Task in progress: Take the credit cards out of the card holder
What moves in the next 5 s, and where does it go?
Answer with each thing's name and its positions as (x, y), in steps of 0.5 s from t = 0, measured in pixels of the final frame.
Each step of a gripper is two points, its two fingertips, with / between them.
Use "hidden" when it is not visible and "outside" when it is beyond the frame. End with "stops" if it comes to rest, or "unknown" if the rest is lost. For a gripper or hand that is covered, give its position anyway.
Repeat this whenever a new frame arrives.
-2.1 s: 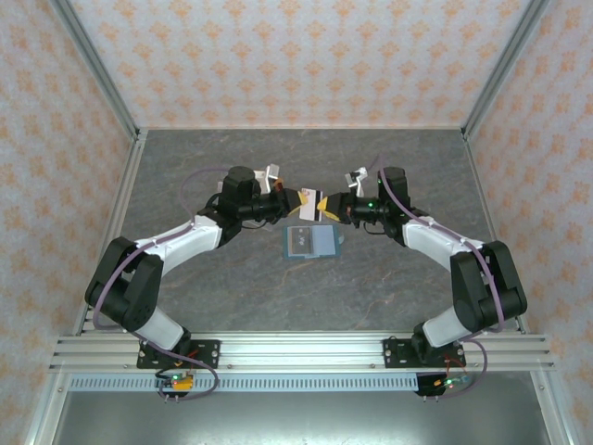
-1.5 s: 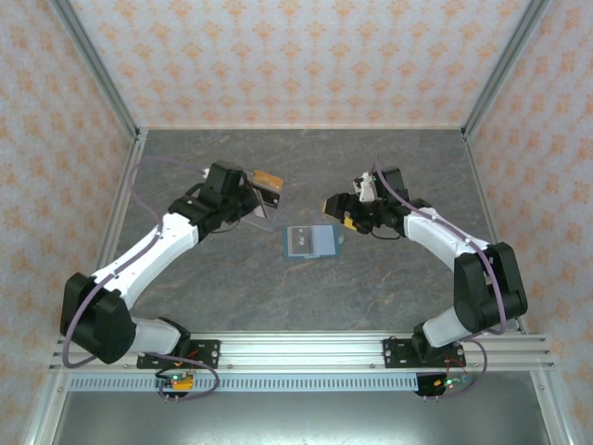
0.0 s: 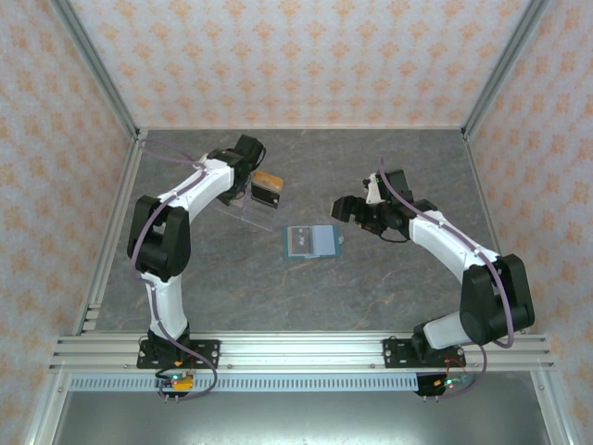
robot's left gripper: (223, 189)/(223, 189) (225, 189)/(225, 189) (225, 180)/(225, 180) (226, 186)/(226, 186) (228, 186)/(228, 186) (231, 182)/(236, 177) (223, 192)/(239, 177) (214, 223)/(241, 204) (227, 227)/(254, 210) (268, 236)/(282, 229) (289, 237)/(295, 233)
robot's right gripper: (334, 213)/(356, 221) (334, 213)/(356, 222) (334, 214)/(356, 222) (334, 214)/(356, 223) (334, 215)/(356, 224) (334, 215)/(356, 224) (322, 224)/(345, 229) (300, 238)/(318, 238) (309, 241)/(320, 240) stops

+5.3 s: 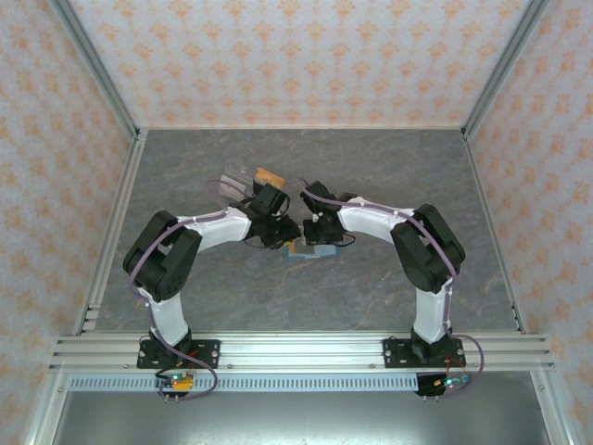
black card: (304, 240) (304, 240) (309, 239) (304, 238) (309, 237) stops
robot's left gripper: (291, 240)/(298, 237) (293, 241)/(300, 237) (298, 240)/(300, 239) (293, 236)/(296, 235) (313, 229)/(324, 224) (312, 228)/(322, 224) (298, 238)/(307, 233) (302, 236)/(310, 231) (305, 239)/(311, 236) (307, 239)/(310, 237) (304, 239)/(304, 239)
robot's right gripper: (312, 240)/(318, 240) (312, 240)/(318, 240) (316, 238)/(324, 238) (321, 225)/(332, 226) (331, 217)/(342, 219) (330, 216)/(339, 217) (319, 238)/(329, 239) stops

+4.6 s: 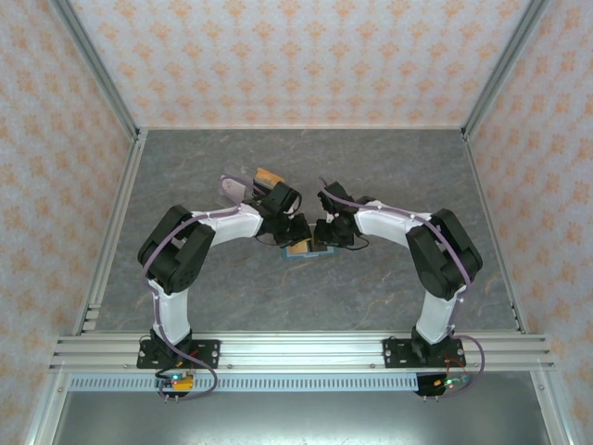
black card: (317, 238) (313, 238) (312, 238) (312, 238) (300, 232) (286, 225) (274, 197) (272, 185) (271, 186) (266, 187) (261, 188)
robot's left gripper: (307, 239)/(309, 238) (303, 238)/(303, 238) (303, 237)/(303, 237) (302, 239)/(306, 237) (305, 238)/(306, 237) (283, 223)/(283, 223) (268, 197)/(268, 197) (268, 187)/(268, 187) (264, 191)/(266, 188) (228, 224)/(248, 203) (212, 233)/(236, 211)
robot's right gripper: (319, 242)/(328, 242) (320, 241)/(329, 241) (317, 236)/(324, 237) (316, 240)/(322, 241) (316, 240)/(322, 241) (314, 230)/(327, 231) (287, 199)/(303, 209) (278, 187)/(282, 194) (281, 191)/(282, 192) (293, 195)/(293, 195) (266, 185)/(266, 185)

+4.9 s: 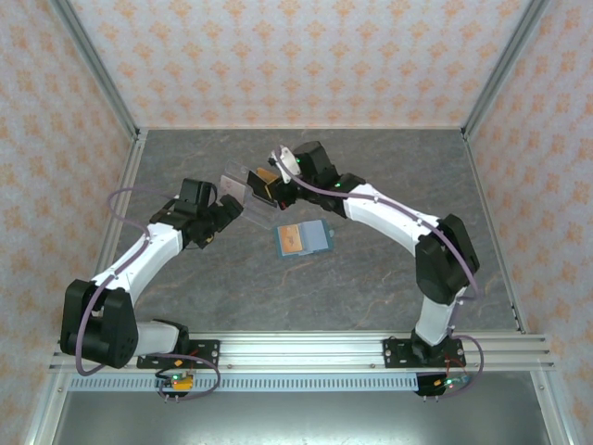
orange card: (290, 238) (290, 238) (290, 238) (290, 238) (290, 238) (290, 238) (290, 238) (293, 238) (305, 240) stops
blue card holder: (303, 238) (303, 238) (303, 238) (303, 238) (303, 238) (303, 238) (303, 238) (306, 238) (318, 243) stops
robot's left gripper: (213, 232)/(236, 211) (214, 237)/(237, 215) (217, 240)/(240, 218) (218, 240)/(241, 219) (219, 240)/(242, 219) (219, 240)/(242, 219) (224, 237)/(249, 218) (231, 230)/(258, 213) (252, 234)/(280, 221) (285, 236)/(299, 232) (295, 239)/(302, 237)
robot's right gripper: (269, 188)/(269, 188) (268, 190)/(268, 190) (270, 185)/(270, 185) (270, 189)/(272, 186) (270, 186)/(282, 175) (296, 213)/(312, 211) (295, 227)/(309, 227) (300, 229)/(314, 230) (316, 235)/(330, 237) (318, 232)/(326, 234) (318, 233)/(324, 235)

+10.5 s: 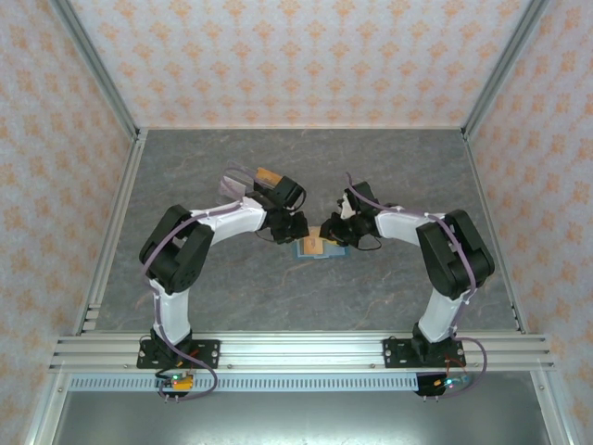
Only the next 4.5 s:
orange card: (313, 240) (313, 240) (312, 239) (323, 234) (313, 215) (298, 193) (290, 189) (290, 180) (284, 175) (277, 180)
robot's left gripper: (301, 237)/(305, 236) (303, 238)/(303, 238) (303, 238)/(303, 238) (300, 239)/(304, 237) (285, 216)/(299, 209) (275, 204)/(289, 191) (287, 188)/(291, 183) (288, 175)/(288, 175) (280, 172)/(282, 168) (244, 210)/(257, 194)
robot's right gripper: (321, 236)/(325, 239) (320, 237)/(325, 240) (318, 237)/(321, 239) (328, 231)/(328, 231) (326, 215)/(326, 215) (306, 190)/(306, 190) (299, 186)/(299, 186) (296, 175)/(298, 179) (290, 177)/(290, 177) (280, 184)/(280, 184)

